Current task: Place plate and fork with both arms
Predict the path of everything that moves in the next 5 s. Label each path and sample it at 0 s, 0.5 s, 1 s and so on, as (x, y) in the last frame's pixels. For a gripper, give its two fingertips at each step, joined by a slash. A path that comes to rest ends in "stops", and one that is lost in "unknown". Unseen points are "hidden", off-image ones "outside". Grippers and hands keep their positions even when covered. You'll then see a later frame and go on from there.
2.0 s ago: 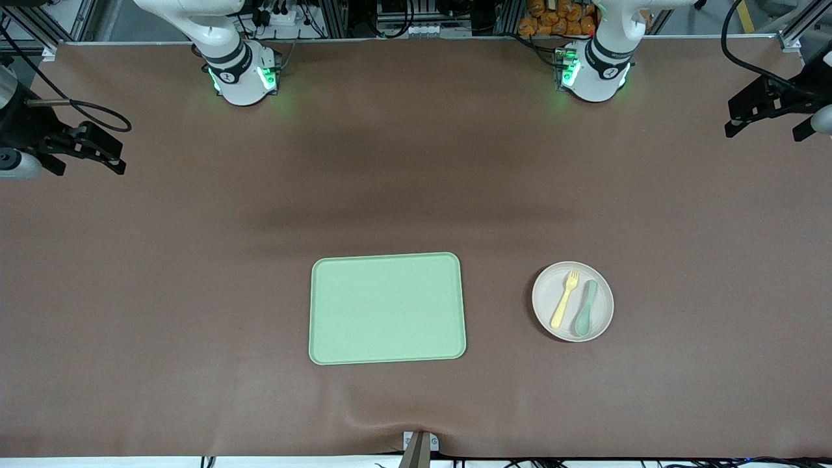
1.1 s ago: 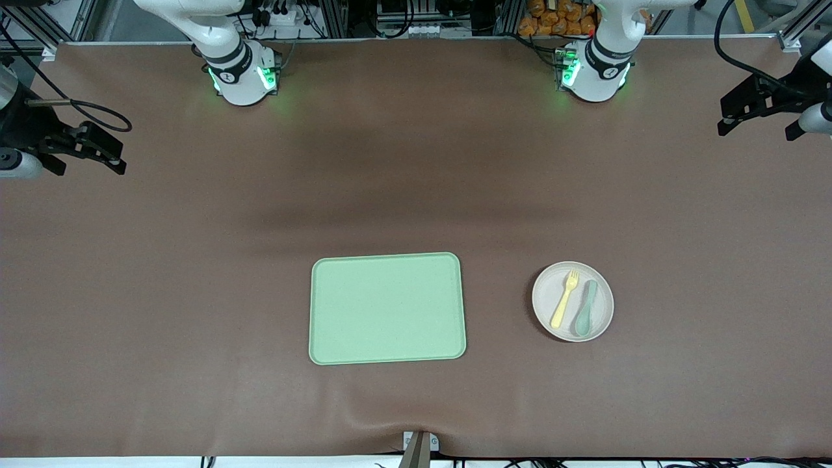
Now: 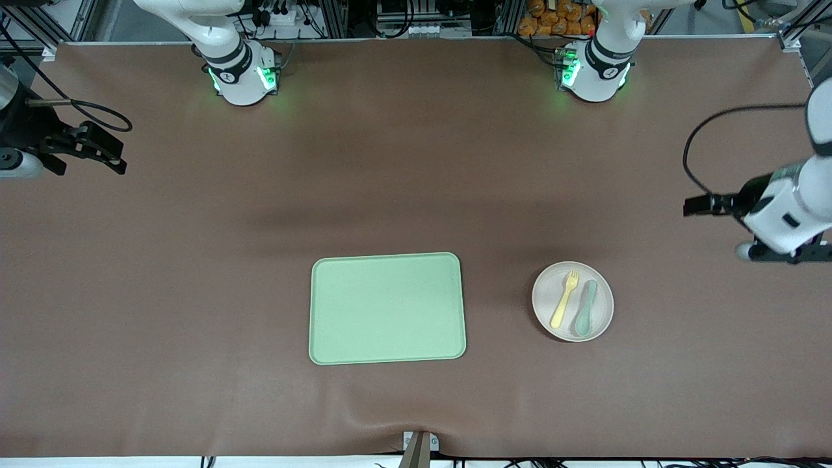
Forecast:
round beige plate: (573, 302) (573, 302) (573, 302) (573, 302) (573, 302) (573, 304) (573, 308) (577, 302) (566, 293) (505, 279) (437, 265)
yellow fork: (564, 299) (564, 299) (564, 299) (564, 299) (564, 299) (565, 301) (567, 306) (571, 300) (558, 292) (498, 278) (430, 265)
green spoon: (585, 309) (585, 309) (585, 309) (585, 309) (585, 309) (586, 311) (589, 316) (594, 309) (584, 300) (523, 284) (454, 269)
robot's left gripper: (687, 212)/(736, 211) (653, 276)/(694, 275) (612, 299)/(649, 301) (603, 302)/(638, 305) (599, 301)/(632, 305) (600, 302)/(612, 304) (611, 307)/(615, 307) (632, 298)/(634, 298) (621, 288)/(623, 288) (545, 270)/(547, 270) (474, 256)/(475, 256)

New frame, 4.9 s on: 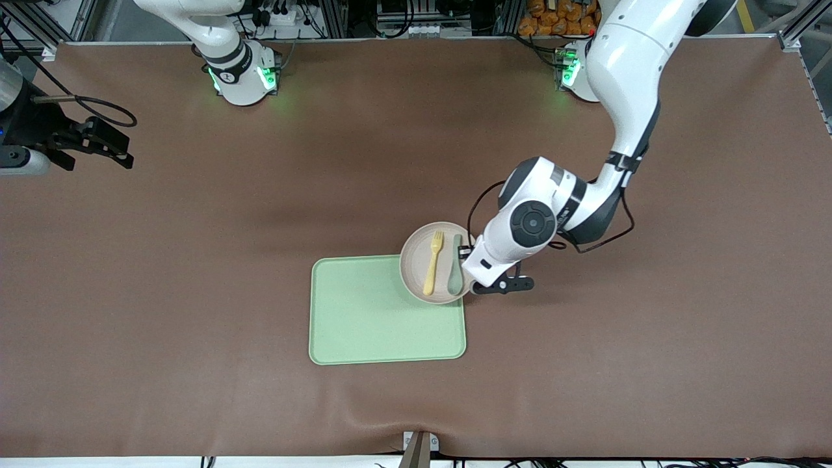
round beige plate: (439, 263) (420, 279) (407, 288) (402, 297) (397, 296) stops
yellow fork: (433, 263) (410, 279) (398, 290) (392, 297) stops
green spoon: (456, 266) (436, 283) (425, 291) (419, 297) stops
robot's left gripper: (478, 254)/(480, 254) (456, 268)/(457, 268) (443, 275)/(445, 275) (437, 283)/(439, 283) (432, 282)/(434, 281) (425, 287)/(440, 282) (420, 294)/(451, 285) (461, 295)/(498, 284) (538, 272)/(581, 263) (633, 241)/(682, 236) (704, 217)/(756, 212)
robot's right gripper: (75, 165)/(129, 163) (76, 165)/(129, 163) (76, 165)/(130, 163) (76, 165)/(130, 163) (77, 165)/(131, 163) (78, 165)/(131, 163) (81, 168)/(134, 166) (108, 194)/(157, 190) (167, 229)/(214, 220) (266, 283)/(307, 273) (326, 304)/(361, 297)

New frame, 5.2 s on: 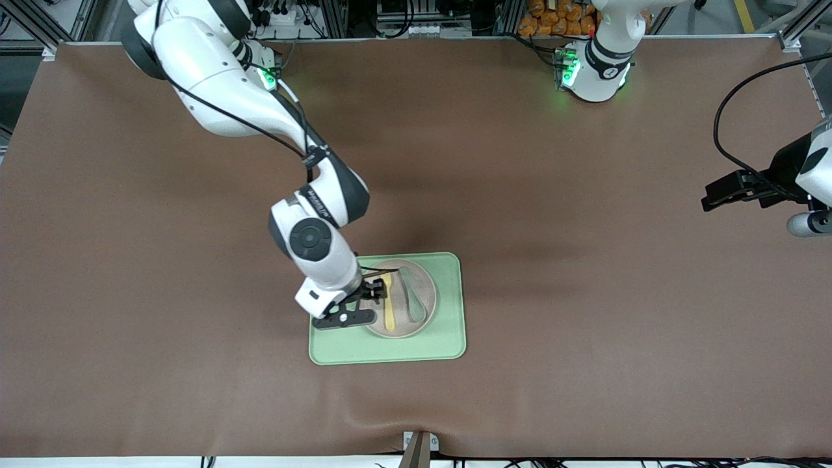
yellow fork: (387, 299) (387, 299) (387, 299) (387, 299) (387, 299) (387, 299) (384, 301) (373, 307) (358, 312) (345, 316) (345, 314)
robot's left gripper: (706, 206)/(760, 202) (688, 171)/(744, 170) (697, 149)/(756, 150) (695, 148)/(755, 151) (697, 148)/(757, 151) (713, 145)/(777, 147) (707, 146)/(770, 149) (703, 146)/(765, 148) (705, 142)/(767, 144) (710, 139)/(772, 140) (712, 139)/(774, 140)
robot's right gripper: (342, 305)/(374, 301) (362, 299)/(386, 297) (366, 289)/(387, 288) (372, 286)/(392, 284) (376, 282)/(394, 281) (380, 281)/(390, 280) (379, 282)/(390, 281) (366, 290)/(377, 290) (338, 300)/(349, 300) (338, 296)/(349, 296) (329, 297)/(353, 297)

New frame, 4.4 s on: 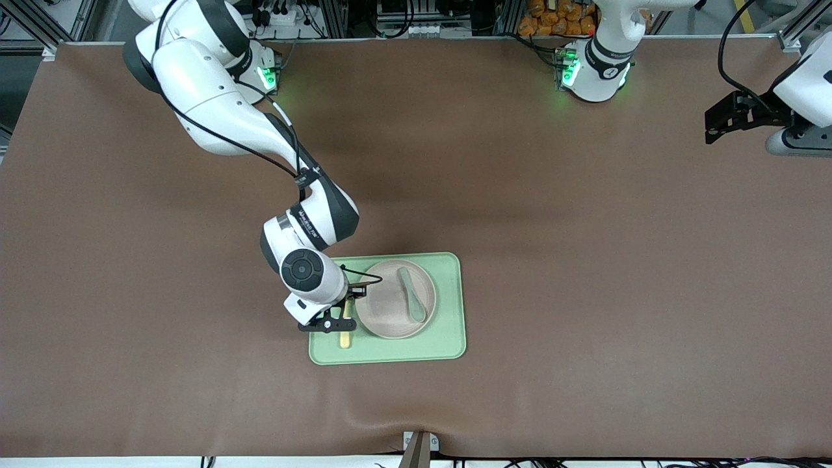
robot's right gripper: (338, 297)/(349, 296) (331, 296)/(352, 296) (306, 304)/(343, 305) (268, 300)/(307, 304) (222, 288)/(265, 294) (155, 245)/(202, 254) (123, 187)/(173, 194) (111, 170)/(160, 173) (110, 172)/(159, 174) (93, 171)/(146, 173) (80, 174)/(134, 173)

